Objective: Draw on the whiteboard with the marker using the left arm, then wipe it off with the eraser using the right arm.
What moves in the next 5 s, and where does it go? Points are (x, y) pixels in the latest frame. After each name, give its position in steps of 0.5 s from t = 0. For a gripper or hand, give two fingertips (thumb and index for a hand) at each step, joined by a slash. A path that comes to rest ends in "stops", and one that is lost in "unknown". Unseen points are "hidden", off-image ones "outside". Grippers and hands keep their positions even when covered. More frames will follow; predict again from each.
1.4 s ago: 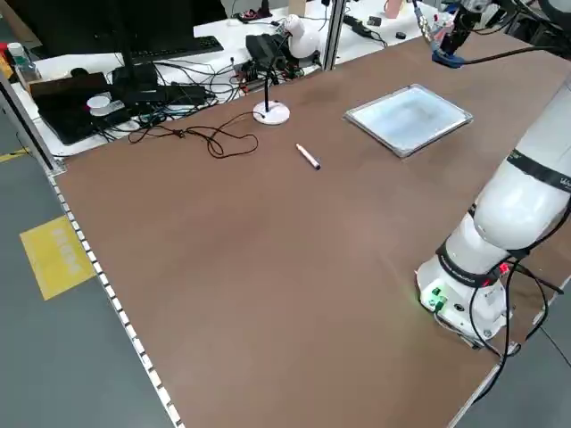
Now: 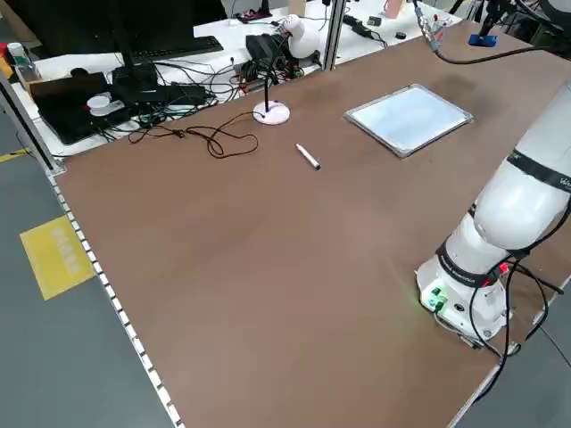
blue whiteboard eraser: (483, 40) (479, 49) (476, 59) (474, 66) stops
black robot gripper: (480, 37)/(484, 36) (477, 46)/(482, 44) (474, 55)/(479, 53) (472, 63)/(477, 60) (471, 64)/(476, 61) (470, 65)/(476, 62) (470, 54)/(479, 53) (471, 37)/(484, 39) (472, 22)/(489, 27) outside outside

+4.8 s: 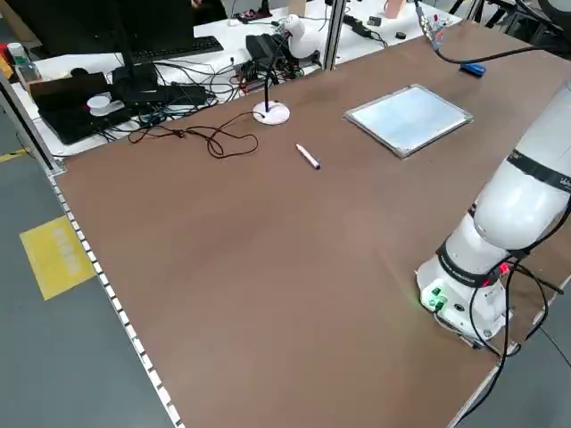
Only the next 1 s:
human hand: (200, 2)/(196, 7) (204, 9)/(199, 16) (209, 16)/(203, 24)

